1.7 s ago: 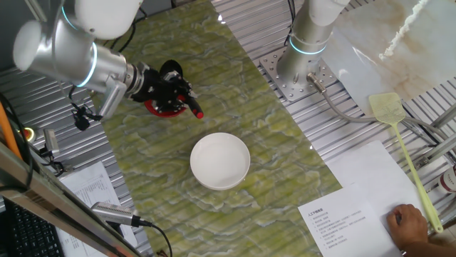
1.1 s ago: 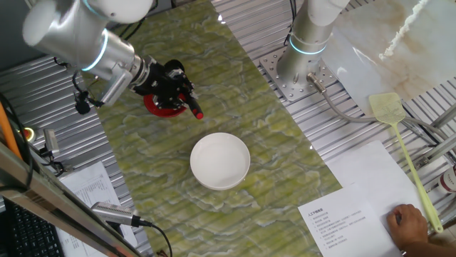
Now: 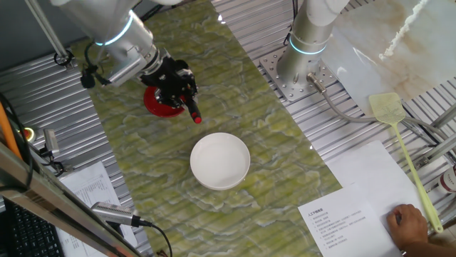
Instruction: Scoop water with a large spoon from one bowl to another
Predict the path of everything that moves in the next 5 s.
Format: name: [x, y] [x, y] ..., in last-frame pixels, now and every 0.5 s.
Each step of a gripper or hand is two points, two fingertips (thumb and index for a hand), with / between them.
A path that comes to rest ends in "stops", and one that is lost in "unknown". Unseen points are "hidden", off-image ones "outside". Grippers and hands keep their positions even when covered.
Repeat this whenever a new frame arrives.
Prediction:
black ladle with red-tipped handle: [184, 91] [186, 93] [187, 95] [186, 95] [182, 99] [177, 99] [175, 100] [172, 103] stops
gripper: [195, 103]/[189, 107] [196, 103]/[190, 107] [195, 107]/[189, 109] [193, 109]/[187, 111] [190, 112]/[184, 114] [189, 113]/[183, 115] [187, 115]/[181, 117] [181, 117]/[175, 119] stops

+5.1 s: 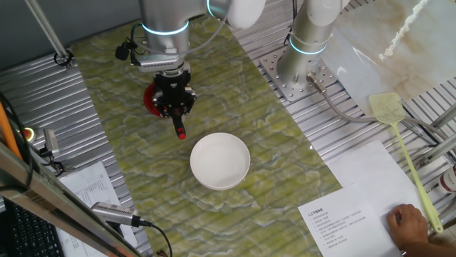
human hand: [389, 216]/[396, 208] [389, 216]/[396, 208] [389, 216]/[396, 208] [379, 216]/[385, 208] [327, 215]/[329, 204] [275, 213]/[274, 200] [340, 210]/[339, 202] [389, 212]/[393, 206] stops

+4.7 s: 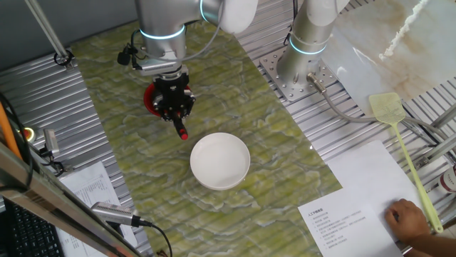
black ladle with red-tipped handle: [173, 106] [173, 106] [173, 106] [173, 106] [174, 107] [174, 115] [175, 120] stops
gripper: [181, 124]/[175, 126] [181, 124]/[175, 126] [181, 125]/[175, 126] [181, 125]/[175, 126] [182, 125]/[176, 127] [183, 125]/[174, 127] [184, 124]/[172, 128] [184, 124]/[172, 127] [181, 123]/[172, 125] [175, 117]/[175, 117] [168, 103]/[168, 103]

